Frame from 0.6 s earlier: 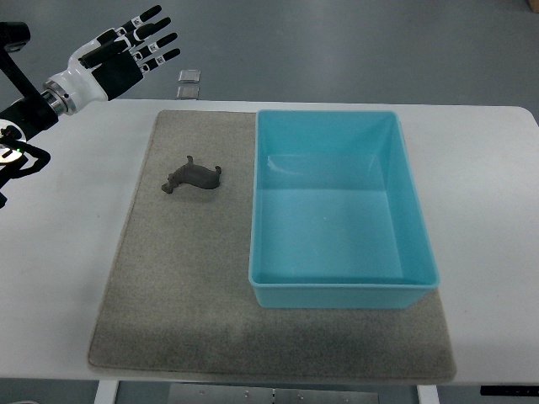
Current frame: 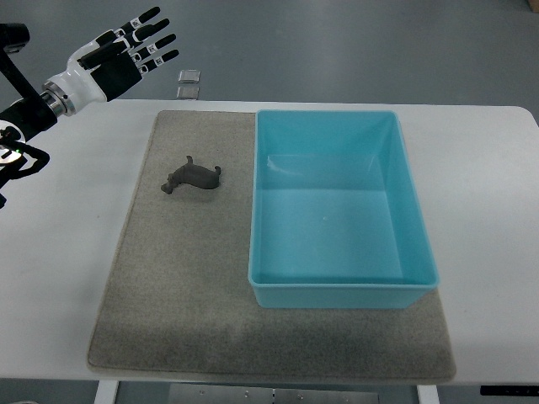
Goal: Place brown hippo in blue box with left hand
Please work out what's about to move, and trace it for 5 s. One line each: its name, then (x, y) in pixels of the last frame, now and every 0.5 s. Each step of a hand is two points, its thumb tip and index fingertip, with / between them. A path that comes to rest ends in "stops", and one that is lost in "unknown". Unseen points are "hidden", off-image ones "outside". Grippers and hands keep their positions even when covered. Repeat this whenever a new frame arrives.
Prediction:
brown toy hippo: (193, 176) (193, 176) (193, 176) (193, 176) (193, 176) (194, 174) (195, 172) (195, 170) (193, 168) (182, 115) (238, 116)
black and white robot hand: (168, 22)/(158, 9) (172, 64)/(171, 33) (177, 106)/(183, 57) (180, 144)/(199, 84) (182, 176)/(214, 121) (186, 184)/(216, 140) (191, 181)/(213, 154) (192, 179)/(210, 161) (191, 177)/(208, 159) (180, 127)/(197, 107) (231, 129)/(256, 109)

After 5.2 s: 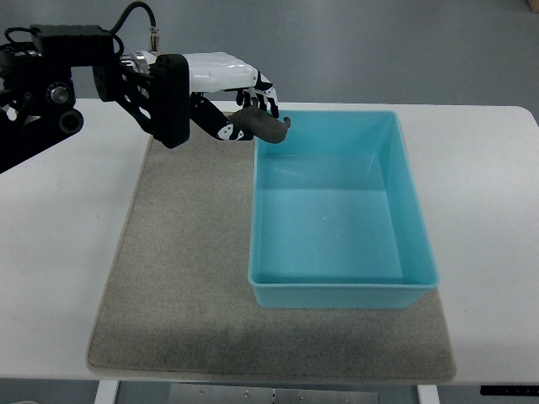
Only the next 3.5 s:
brown toy hippo: (258, 124) (295, 165) (317, 188) (316, 210) (316, 215) stops
black and white robot hand: (252, 136)/(277, 116) (289, 176)/(315, 160) (310, 199)/(336, 184) (318, 184)/(351, 120) (277, 130)/(294, 72) (213, 79)/(215, 42) (154, 73)/(166, 52) (137, 73)/(150, 56)

